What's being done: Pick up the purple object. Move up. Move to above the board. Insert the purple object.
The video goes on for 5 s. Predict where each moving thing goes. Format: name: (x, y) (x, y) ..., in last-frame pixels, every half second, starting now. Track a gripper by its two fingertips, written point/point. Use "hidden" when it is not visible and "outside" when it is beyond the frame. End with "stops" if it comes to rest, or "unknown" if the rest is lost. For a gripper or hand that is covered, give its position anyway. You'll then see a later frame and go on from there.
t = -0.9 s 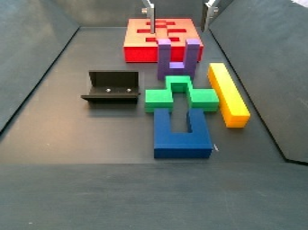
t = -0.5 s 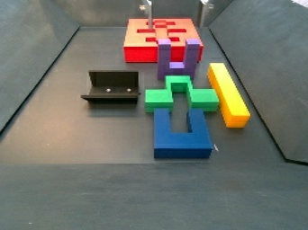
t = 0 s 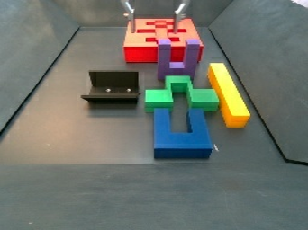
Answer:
purple U-shaped block: (179, 60) (179, 60) (179, 60) (179, 60) (179, 60) (181, 58) (180, 57) (181, 56) (179, 52) (183, 24) hidden
gripper: (134, 30)/(173, 31) (130, 29)/(166, 30) (141, 34)/(175, 33) (144, 40)/(177, 39) (147, 50)/(179, 48) (158, 50)/(172, 49) (157, 50)/(171, 49) (157, 49)/(172, 48) (156, 47)/(170, 46) (155, 18)/(171, 18) outside

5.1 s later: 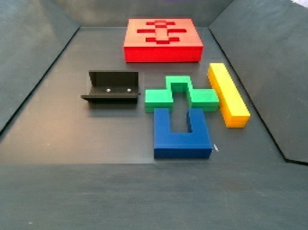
purple U-shaped block: hidden hidden hidden hidden hidden (161, 4) (160, 6) (162, 9) (162, 11) (160, 12) (160, 13)

